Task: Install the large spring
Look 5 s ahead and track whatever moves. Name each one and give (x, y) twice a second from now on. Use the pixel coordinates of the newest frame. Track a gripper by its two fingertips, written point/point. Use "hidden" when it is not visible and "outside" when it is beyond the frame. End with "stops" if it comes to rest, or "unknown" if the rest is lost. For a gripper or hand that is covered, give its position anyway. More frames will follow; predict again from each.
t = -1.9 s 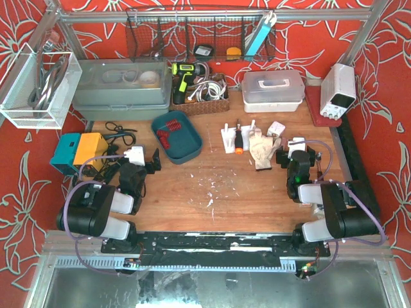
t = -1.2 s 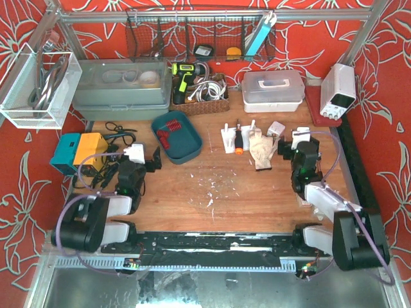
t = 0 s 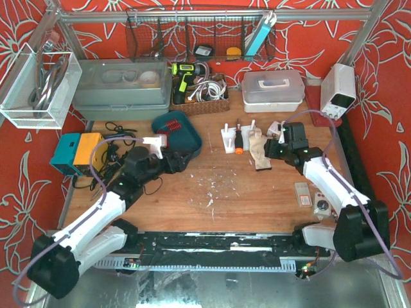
beige work glove: (263, 149) (263, 149) (263, 149) (269, 147) (281, 148) (293, 153) (304, 157) stops
left gripper: (180, 149)/(193, 153) (194, 158)/(209, 173) (196, 159)/(212, 175) (192, 157)/(210, 173) (189, 156)/(208, 172) (185, 155)/(205, 170) (183, 155)/(204, 169) (188, 159)/(207, 174) stops
right gripper: (265, 153)/(272, 141) (262, 153)/(270, 142) (263, 151)/(267, 144) (267, 148)/(270, 143) (274, 148)/(278, 141) (279, 153)/(284, 142) (279, 156)/(287, 142) (251, 153)/(259, 141) (237, 147)/(247, 140) (234, 143)/(245, 140) (237, 144)/(245, 142)

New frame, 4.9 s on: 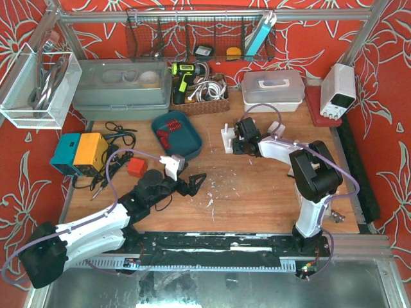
black and orange screwdriver: (239, 138) (248, 145) hidden hidden (276, 169) stops
left gripper: (187, 158)/(207, 173) (186, 157)/(206, 173) (185, 156)/(205, 171) (181, 155)/(202, 169) (171, 153)/(193, 163) (169, 135)/(188, 140) (165, 128)/(180, 131) (163, 130)/(177, 134) (164, 133)/(177, 137) stops
right gripper: (236, 143)/(243, 141) (245, 151)/(252, 149) (265, 167)/(273, 168) (268, 170)/(279, 173) (256, 158)/(266, 149) (253, 156)/(265, 150) stops

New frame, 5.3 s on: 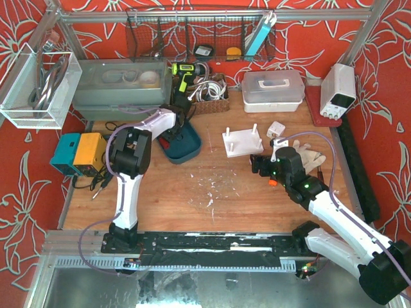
large red spring: hidden hidden hidden hidden hidden hidden hidden hidden (211, 157) (214, 166) (214, 168)
left gripper: (164, 135)/(176, 139) (165, 134)/(175, 138) (164, 133)/(174, 137) (162, 133)/(170, 138) (161, 134)/(169, 140) (161, 135)/(168, 140) (171, 141)/(179, 146) (188, 150)/(196, 155) (205, 158)/(214, 164) (210, 166)/(218, 173) (209, 167)/(217, 174)
right gripper: (251, 156)/(265, 153) (251, 156)/(265, 153) (251, 156)/(265, 153) (251, 156)/(265, 153) (251, 156)/(265, 153) (251, 156)/(265, 153) (246, 156)/(258, 152) (239, 157)/(248, 152) (232, 158)/(238, 151) (211, 168)/(212, 163) (212, 169)/(210, 164)

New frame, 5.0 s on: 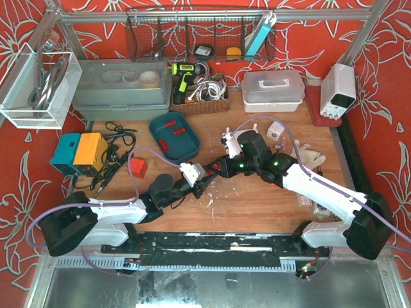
left gripper: (209, 167)/(217, 174) (194, 156)/(213, 166) (187, 153)/(208, 162) (181, 151)/(202, 159) stops
right gripper: (212, 169)/(210, 164) (237, 153)/(239, 145) (246, 138)/(251, 133) (251, 127)/(259, 125) stops

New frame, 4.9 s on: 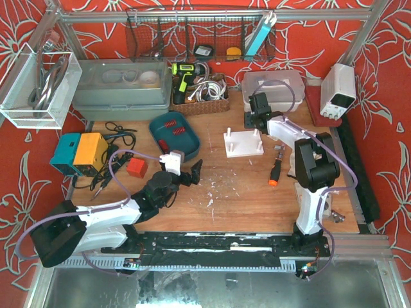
left gripper: (180, 151)/(202, 159) (180, 151)/(202, 159) (182, 151)/(204, 160) (184, 152)/(205, 161) (184, 152)/(205, 162) (179, 138)/(197, 144) (174, 126)/(189, 130) (170, 120)/(178, 128) (175, 126)/(180, 133) (177, 128)/(180, 135) (177, 128)/(180, 136)
right gripper: (248, 126)/(256, 124) (250, 124)/(258, 123) (251, 126)/(259, 124) (252, 128)/(259, 126) (250, 132)/(259, 130) (244, 141)/(254, 136) (243, 148)/(255, 143) (248, 144)/(262, 142) stops

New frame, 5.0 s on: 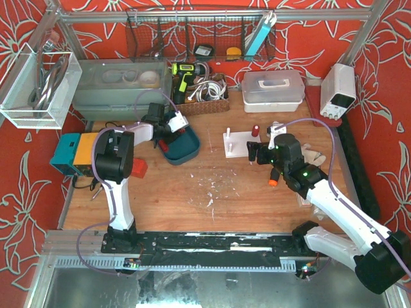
large red spring: (179, 132) (178, 127) (186, 123) (198, 157) (204, 169) (208, 165) (217, 158) hidden hidden hidden (258, 147)
left gripper: (177, 128)/(180, 136) (175, 124)/(180, 131) (181, 124)/(189, 128) (194, 156)/(202, 162) (200, 167)/(207, 173) (197, 163)/(210, 176) (193, 160)/(211, 177) (182, 156)/(205, 169) stops
right gripper: (247, 144)/(261, 142) (247, 144)/(261, 142) (247, 144)/(261, 142) (225, 158)/(231, 154) (203, 168)/(204, 163) (207, 167)/(205, 161) (221, 160)/(220, 154) (254, 149)/(261, 145) (254, 147)/(261, 144) stops

